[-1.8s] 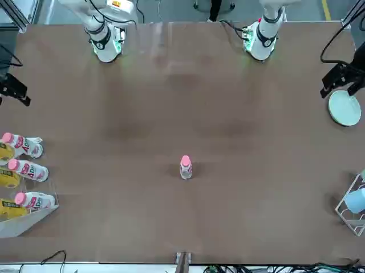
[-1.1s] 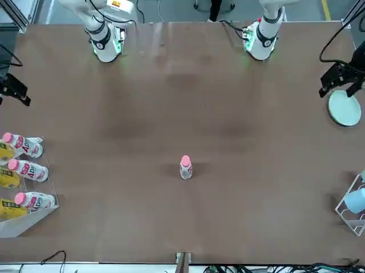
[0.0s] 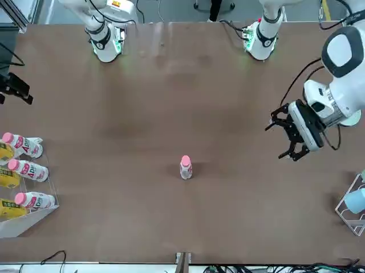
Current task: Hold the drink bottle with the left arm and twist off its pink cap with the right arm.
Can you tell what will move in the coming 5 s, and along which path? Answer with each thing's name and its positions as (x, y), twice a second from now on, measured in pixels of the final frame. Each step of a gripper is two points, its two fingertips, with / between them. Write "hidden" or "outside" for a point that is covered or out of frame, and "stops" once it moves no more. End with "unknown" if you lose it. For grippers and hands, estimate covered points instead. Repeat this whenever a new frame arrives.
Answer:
left gripper: (31, 104)/(2, 103) (35, 105)/(6, 105) (47, 102)/(20, 104) (47, 102)/(20, 104) (46, 103)/(19, 105) (48, 102)/(20, 106) (50, 102)/(22, 106) (62, 102)/(35, 107) (66, 108)/(39, 114) (67, 115)/(41, 120) (69, 121)/(43, 126)
right gripper: (265, 130)/(279, 158) (241, 139)/(251, 165) (224, 146)/(233, 169) (212, 150)/(220, 172) (203, 148)/(210, 169) (195, 148)/(202, 168) (194, 151)/(202, 171) (189, 150)/(194, 169) stops

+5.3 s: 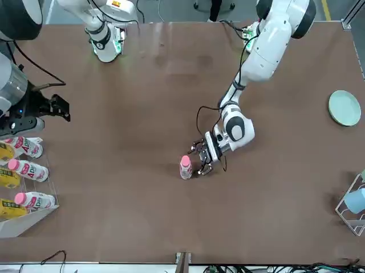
left gripper: (69, 121)/(43, 126) (69, 121)/(43, 126) (70, 122)/(43, 127) (78, 125)/(52, 130) (107, 129)/(84, 133) (136, 128)/(116, 133) (157, 133)/(139, 137) (176, 139)/(159, 143) (189, 143)/(174, 148) (193, 149)/(176, 153) (192, 154)/(176, 156)
right gripper: (188, 153)/(195, 172) (186, 154)/(193, 174) (185, 155)/(191, 176) (187, 156)/(191, 177) (185, 155)/(189, 177) (184, 156)/(188, 177) (184, 157)/(187, 177) stops

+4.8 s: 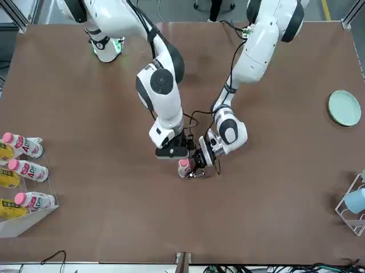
left gripper: (193, 152)/(175, 154) (191, 156)/(176, 158) (190, 159)/(177, 161) (189, 160)/(179, 162) (189, 160)/(179, 162) (188, 159)/(179, 162) stops

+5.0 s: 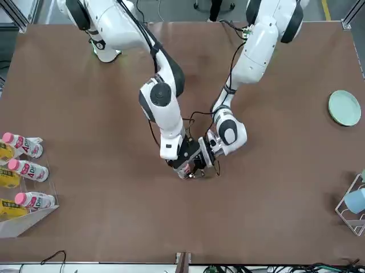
pink bottle cap: (184, 161) (184, 161) (184, 161) (184, 162) (184, 162) (172, 166) (151, 172) (142, 174) stops
left gripper: (187, 157)/(180, 164) (187, 157)/(180, 164) (187, 157)/(180, 165) (187, 158)/(181, 165) (188, 158)/(181, 165) (175, 162)/(168, 169) (155, 168)/(148, 175) (145, 170)/(138, 177) (146, 169)/(137, 177) (146, 167)/(135, 178) (129, 159)/(114, 170)
right gripper: (184, 160)/(185, 177) (184, 160)/(185, 177) (184, 160)/(185, 177) (184, 160)/(185, 177) (184, 160)/(185, 177) (184, 160)/(185, 177) (184, 160)/(185, 177) (184, 160)/(185, 178) (183, 158)/(186, 179) (183, 157)/(187, 181) (186, 160)/(191, 184)

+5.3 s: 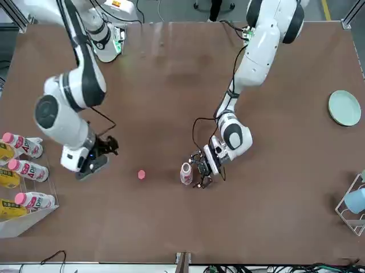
left gripper: (117, 154)/(99, 164) (66, 119)/(40, 122) (42, 92)/(15, 93) (32, 93)/(5, 92) (32, 93)/(5, 92) (30, 96)/(2, 95) (30, 97)/(2, 96) (29, 97)/(1, 96) (26, 97)/(0, 95) stops
right gripper: (188, 163)/(193, 187) (192, 167)/(198, 189) (192, 166)/(200, 187) (196, 166)/(203, 186) (203, 165)/(212, 185) (220, 163)/(232, 178) (240, 165)/(253, 171) (262, 165)/(266, 161) (278, 160)/(279, 154) (293, 147)/(294, 139) (306, 138)/(307, 130)

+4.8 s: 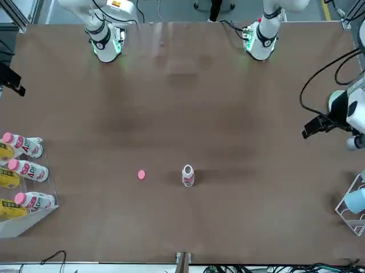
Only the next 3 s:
right gripper: (304, 138)/(305, 130) (309, 138)/(310, 130) (313, 137)/(315, 129) (312, 134)/(314, 125) (313, 129)/(318, 120) (320, 117)/(336, 111) (326, 106)/(354, 102)

